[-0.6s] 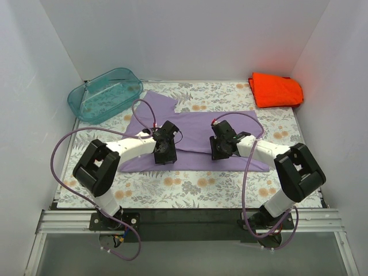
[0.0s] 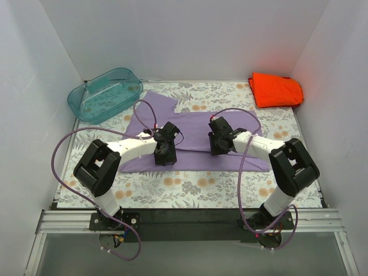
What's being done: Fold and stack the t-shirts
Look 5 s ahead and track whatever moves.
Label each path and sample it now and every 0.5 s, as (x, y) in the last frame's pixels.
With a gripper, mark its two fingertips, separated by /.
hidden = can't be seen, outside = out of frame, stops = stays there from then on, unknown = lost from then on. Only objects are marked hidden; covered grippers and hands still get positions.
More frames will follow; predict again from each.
robot's left gripper: (164, 165)/(173, 164) (163, 167)/(171, 166) (159, 168)/(167, 166) (146, 152)/(158, 144) (156, 147)/(160, 145) (163, 130)/(165, 129) (174, 131)/(177, 131) (175, 129)/(182, 128) (147, 125)/(154, 123) (146, 123)/(152, 121) (148, 121)/(152, 120)
robot's right gripper: (213, 153)/(216, 153) (220, 139)/(225, 138) (236, 141)/(241, 141) (233, 148)/(242, 149) (233, 149)/(241, 150) (233, 151)/(242, 151) (232, 153)/(241, 154) (226, 156)/(233, 156) (205, 146)/(210, 146) (187, 139)/(191, 140) (178, 137)/(182, 138)

